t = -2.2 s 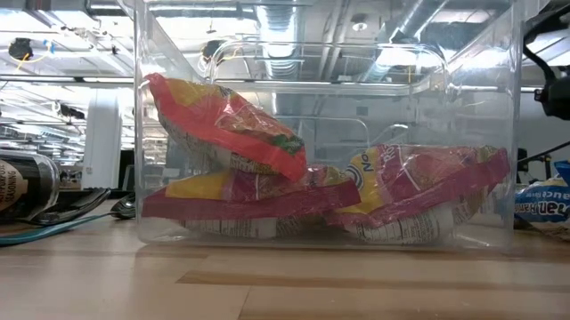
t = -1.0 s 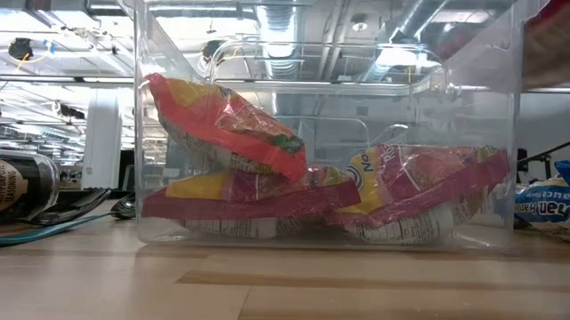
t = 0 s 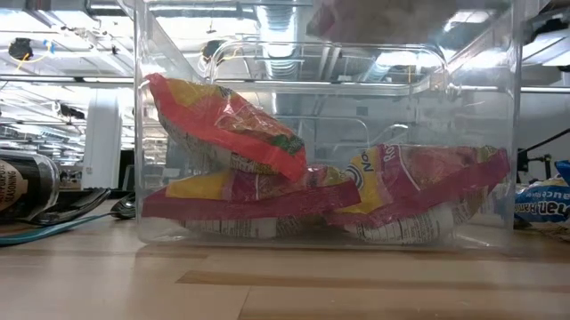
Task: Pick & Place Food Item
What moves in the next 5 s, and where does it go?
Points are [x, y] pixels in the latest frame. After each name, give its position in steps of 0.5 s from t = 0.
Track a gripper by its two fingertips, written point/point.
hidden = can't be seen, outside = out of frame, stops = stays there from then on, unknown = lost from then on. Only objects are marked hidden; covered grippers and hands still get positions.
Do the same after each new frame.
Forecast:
green-edged ramen packet: [392, 0] [403, 17] [411, 34] [408, 59] [403, 98] [403, 127] stops
robot's right gripper: outside [388, 8]/[388, 8] [383, 33]/[383, 33] [392, 42]/[392, 42] [389, 42]/[403, 49] outside/[456, 5] outside outside [551, 43]/[563, 47] [561, 131]/outside [547, 162]/outside

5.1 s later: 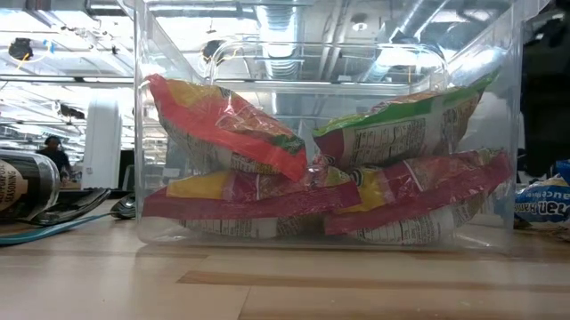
dark seasoning jar: hidden hidden hidden [510, 118] [427, 18] [389, 12] [356, 9] [321, 6] [306, 2] [299, 0] hidden
robot's right gripper: [544, 174]/outside [547, 216]/outside [539, 201]/[560, 203] [546, 77]/[561, 100] outside outside outside outside/[349, 3] outside outside outside

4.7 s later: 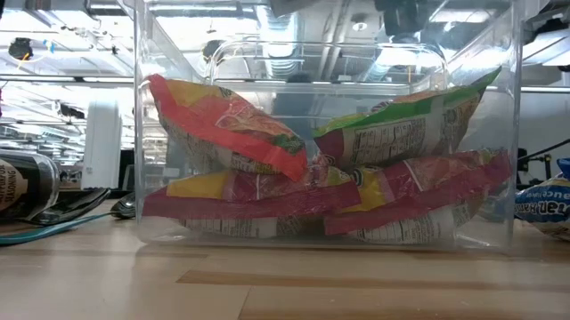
dark seasoning jar: [298, 0] hidden hidden hidden hidden hidden hidden hidden hidden [324, 12] [324, 46]
robot's left gripper: outside outside outside outside outside outside outside outside outside outside [202, 13]/outside
robot's right gripper: outside outside outside outside outside outside outside outside outside outside [322, 13]/[333, 32]

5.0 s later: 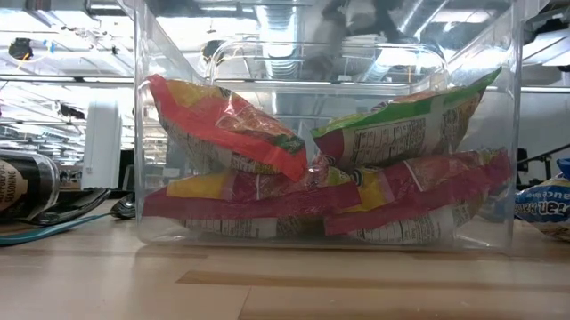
dark seasoning jar: [324, 46] [309, 76] hidden hidden hidden hidden hidden hidden hidden hidden hidden
robot's left gripper: [202, 13]/outside [179, 53]/[196, 25] [179, 53]/[200, 31] [178, 54]/[202, 30] [177, 54]/[202, 29] [177, 54]/[203, 29] [177, 54]/[203, 28] [177, 54]/[203, 28] [177, 54]/[202, 29] [176, 53]/[199, 29] [175, 50]/[195, 25]
robot's right gripper: [322, 13]/[333, 32] [301, 67]/[316, 74] [305, 105]/[320, 111] [313, 132]/[329, 138] [311, 148]/[327, 152] [304, 158]/[320, 162] [307, 161]/[324, 164] [302, 160]/[330, 165] [300, 150]/[325, 154] [315, 132]/[341, 132] [335, 70]/[360, 77]

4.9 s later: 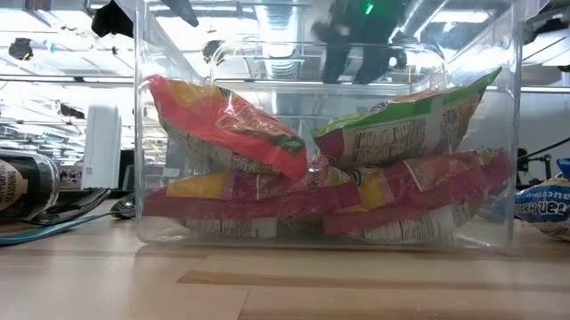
robot's left gripper: [175, 50]/[196, 25] [174, 90]/[193, 78] [162, 145]/[179, 140] [153, 168]/[174, 166] [142, 189]/[160, 189] [145, 188]/[156, 189] [154, 164]/[163, 162] [197, 88]/[208, 82] [246, 94]/[257, 87] [277, 79]/[288, 71] [271, 106]/[282, 100]
robot's right gripper: [326, 86]/[352, 89] [378, 27]/[407, 45] [383, 32]/[411, 48] [379, 27]/[405, 43] stops

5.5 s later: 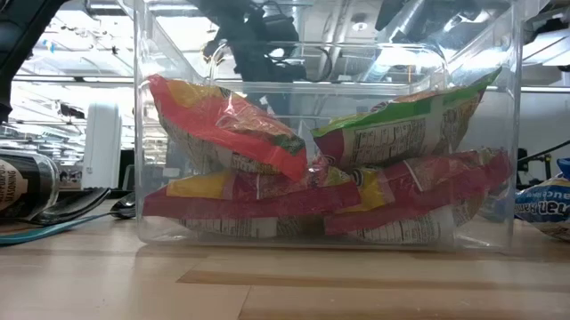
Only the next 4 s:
robot's left gripper: [275, 135]/[287, 129] [286, 125]/[298, 118] [283, 168]/[296, 164] [278, 172]/[291, 169] [272, 183]/[285, 182] [266, 187]/[279, 187] [265, 187]/[279, 187] [264, 187]/[281, 187] [265, 182]/[284, 183]

